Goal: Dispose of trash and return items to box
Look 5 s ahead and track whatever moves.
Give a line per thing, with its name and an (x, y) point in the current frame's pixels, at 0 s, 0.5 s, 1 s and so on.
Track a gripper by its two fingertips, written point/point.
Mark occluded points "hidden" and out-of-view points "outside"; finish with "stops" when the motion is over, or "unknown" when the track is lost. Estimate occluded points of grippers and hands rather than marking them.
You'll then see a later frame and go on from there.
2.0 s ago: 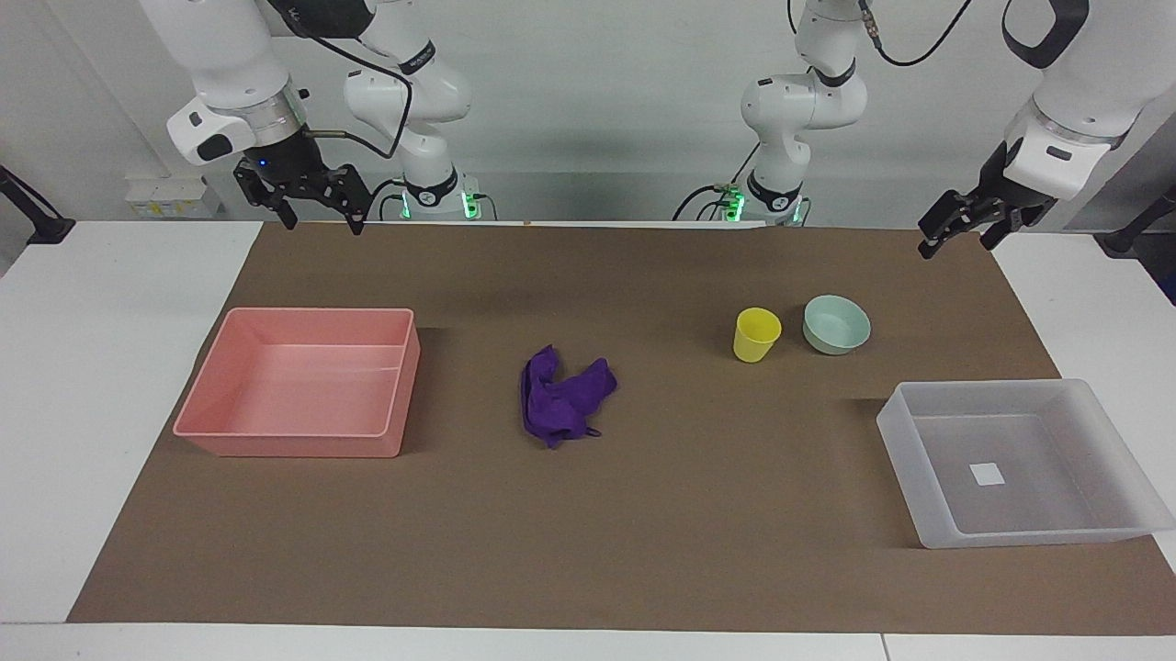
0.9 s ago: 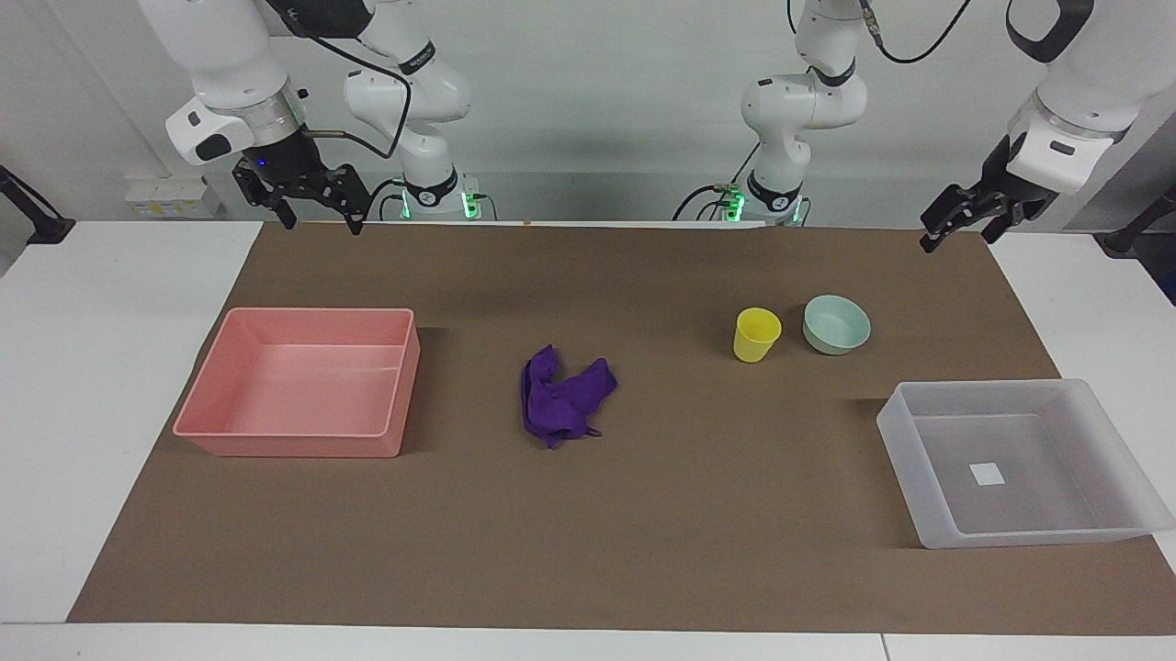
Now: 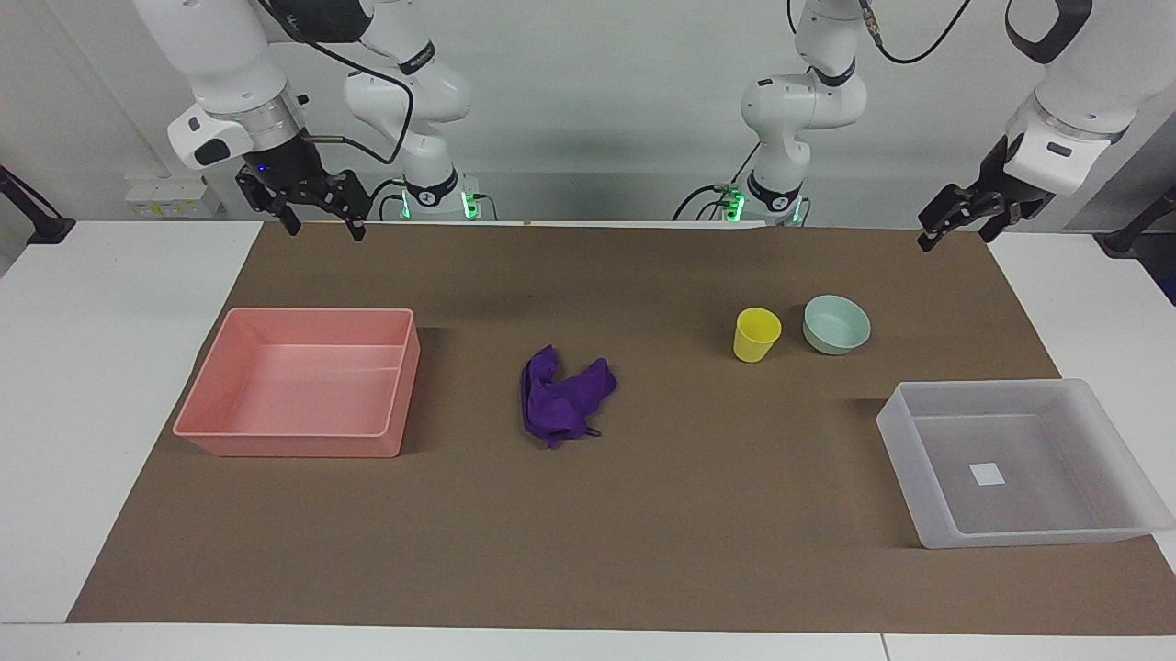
purple cloth: (564, 397) (564, 397) (564, 397) (564, 397) (564, 399) (562, 400) (540, 379) (428, 337) (314, 347) (326, 382) (333, 386)
pale green bowl: (836, 325) (836, 325) (836, 325) (836, 325) (836, 319) (836, 305) (877, 285) (965, 344) (990, 446) (971, 463) (974, 461)
robot's left gripper: (927, 246)/(984, 237) (915, 254)/(969, 244) (885, 289)/(930, 280) (847, 301)/(886, 296) (839, 309)/(864, 306) (853, 307)/(855, 306) (892, 286)/(893, 286) (992, 337)/(994, 336) (1012, 441)/(1013, 440) (998, 455)/(1018, 449) (982, 377)/(1026, 367)
robot's right gripper: (298, 231)/(358, 236) (309, 242)/(369, 247) (388, 311)/(446, 314) (481, 376)/(534, 377) (538, 396)/(566, 394) (546, 393)/(551, 393) (522, 363)/(528, 363) (412, 304)/(419, 304) (283, 324)/(289, 325) (302, 366)/(308, 367) (292, 369)/(325, 371)

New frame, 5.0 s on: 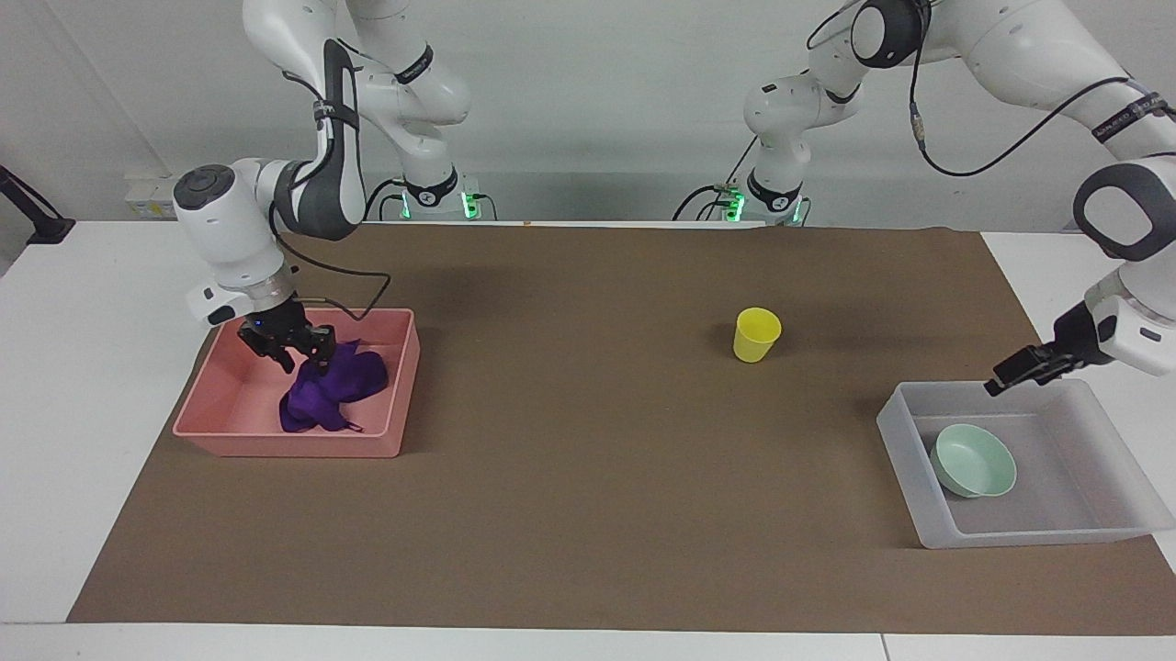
yellow cup: (755, 334) (755, 334) (756, 334) (768, 331) (842, 322) (984, 348) (987, 430) (976, 451) stops
robot's left gripper: (992, 388)/(1036, 378) (829, 323)/(878, 321) (759, 331)/(801, 332) (772, 341)/(779, 341) (854, 324)/(857, 324) (1000, 347)/(1002, 345) (1000, 428)/(1002, 426) (1004, 439)/(1012, 435) (1010, 386)/(1053, 367) (906, 289)/(962, 279) (881, 262)/(939, 261)
robot's right gripper: (293, 370)/(323, 372) (323, 329)/(381, 335) (292, 262)/(356, 267) (262, 223)/(328, 228) (271, 231)/(335, 236) stops

